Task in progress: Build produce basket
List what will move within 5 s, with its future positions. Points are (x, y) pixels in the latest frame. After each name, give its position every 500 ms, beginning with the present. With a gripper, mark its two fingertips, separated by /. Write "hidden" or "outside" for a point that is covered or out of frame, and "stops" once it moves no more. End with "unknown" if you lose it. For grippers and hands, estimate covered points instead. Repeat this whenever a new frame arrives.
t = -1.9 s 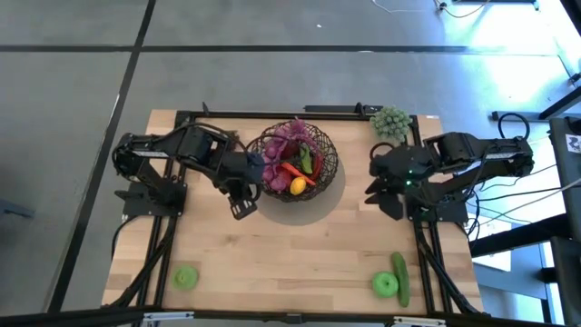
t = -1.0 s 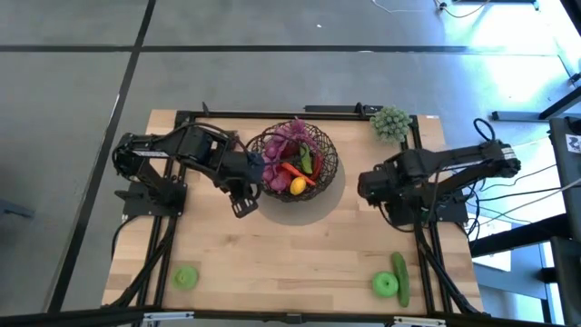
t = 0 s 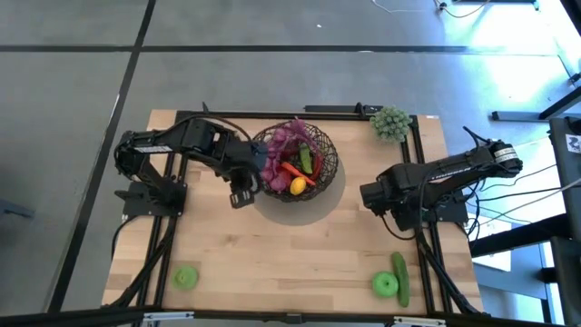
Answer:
robot's left gripper: (250, 176)/(252, 183) (253, 180)/(254, 188) (258, 181)/(258, 189) (270, 181)/(271, 189) (277, 181)/(278, 189) stops
robot's right gripper: (397, 213)/(393, 204) (393, 214)/(389, 206) (389, 215)/(388, 206) (385, 215)/(385, 206) (380, 210)/(380, 201) (386, 214)/(386, 198) (392, 211)/(386, 194) (389, 207)/(385, 190) (380, 191)/(395, 183) (380, 182)/(396, 191) (386, 192)/(399, 206)

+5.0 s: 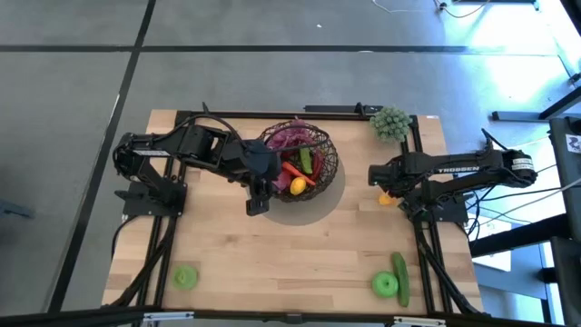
orange mango: (388, 197) (389, 199) (388, 199) (381, 198) (369, 196) (363, 196) hidden hidden (341, 169) (319, 169) (309, 169)
robot's right gripper: (386, 192)/(399, 206) (381, 194)/(392, 207) (381, 195)/(392, 206) (378, 199)/(385, 205) (359, 195)/(367, 200) (354, 199)/(363, 202) (350, 202)/(357, 204) (352, 194)/(360, 193) (336, 176)/(344, 173) (315, 182)/(321, 176) (309, 183)/(314, 177)

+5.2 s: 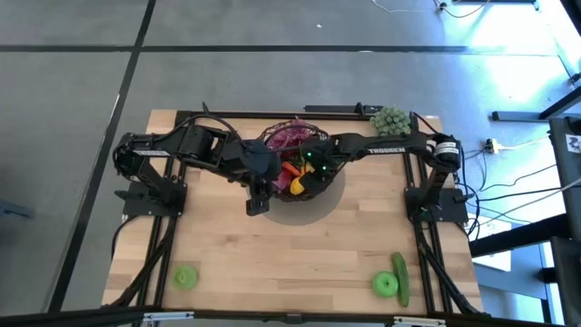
robot's left gripper: (279, 180)/(279, 188) (279, 180)/(279, 188) (279, 180)/(279, 188) (279, 180)/(279, 188) (279, 180)/(279, 188) (279, 180)/(279, 188) (279, 180)/(279, 188) (278, 182)/(279, 190) (277, 190)/(277, 198) (273, 209)/(270, 218) (272, 211)/(269, 220)
robot's right gripper: (308, 184)/(315, 178) (309, 186)/(316, 179) (309, 187)/(316, 181) (308, 186)/(315, 179) (308, 188)/(318, 178) (314, 181)/(324, 169) (331, 206)/(331, 187) (376, 249)/(365, 231) (398, 282)/(386, 263) (395, 304)/(387, 283) (388, 301)/(383, 280)

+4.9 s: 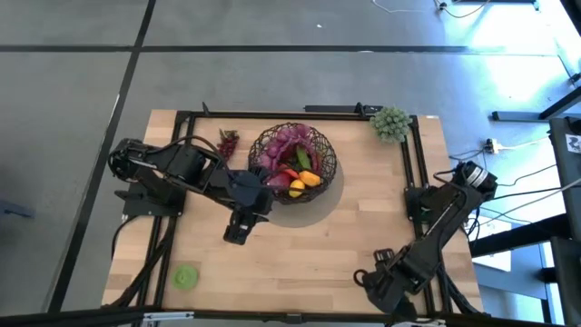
green apple: hidden hidden (385, 284) (385, 284) (385, 284) (384, 284) (383, 284) (382, 284) (382, 284) (379, 278) (365, 254)
robot's right gripper: (392, 304)/(385, 283) (386, 299)/(380, 278) (377, 289)/(380, 269) (375, 288)/(383, 269) (383, 299)/(391, 273) (383, 300)/(391, 276) (380, 300)/(387, 277) (378, 299)/(384, 276) (378, 297)/(383, 277) (377, 288)/(383, 268) (362, 265)/(370, 244)

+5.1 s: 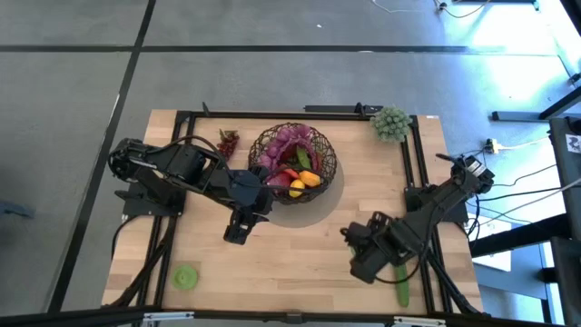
green apple: (360, 247) hidden hidden (305, 171) (301, 167) (298, 164) (295, 161) (297, 163) stops
robot's left gripper: (272, 211)/(269, 220) (272, 211)/(269, 220) (278, 194)/(275, 203) (285, 190)/(283, 198) (272, 157)/(274, 165) (271, 152)/(274, 160) (271, 152)/(274, 160) (271, 153)/(274, 161) (271, 153)/(274, 161) (265, 154)/(267, 161) (265, 159)/(267, 166)
robot's right gripper: (358, 260)/(367, 238) (336, 226)/(346, 206) (314, 200)/(324, 181) (302, 183)/(311, 165) (296, 171)/(304, 154) (295, 167)/(300, 151) (291, 172)/(296, 154) (291, 176)/(297, 159) stops

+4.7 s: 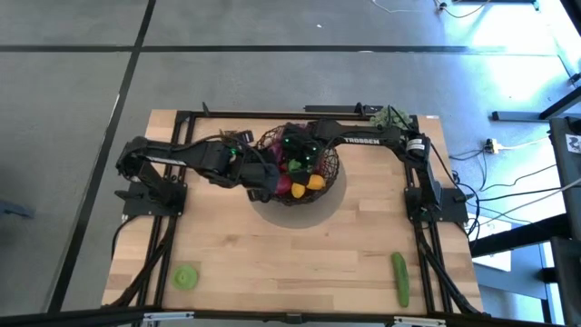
robot's left gripper: (264, 157)/(266, 164) (265, 159)/(267, 166) (265, 159)/(267, 166) (270, 159)/(273, 167) (278, 159)/(280, 167) stops
robot's right gripper: (294, 179)/(298, 162) (291, 178)/(295, 161) (289, 178)/(293, 160) (289, 178)/(293, 160) (288, 177)/(292, 159) (286, 180)/(291, 161) (285, 173)/(293, 154) (296, 172)/(304, 153) (306, 174)/(312, 150) (335, 196)/(335, 168) (371, 224)/(383, 202)

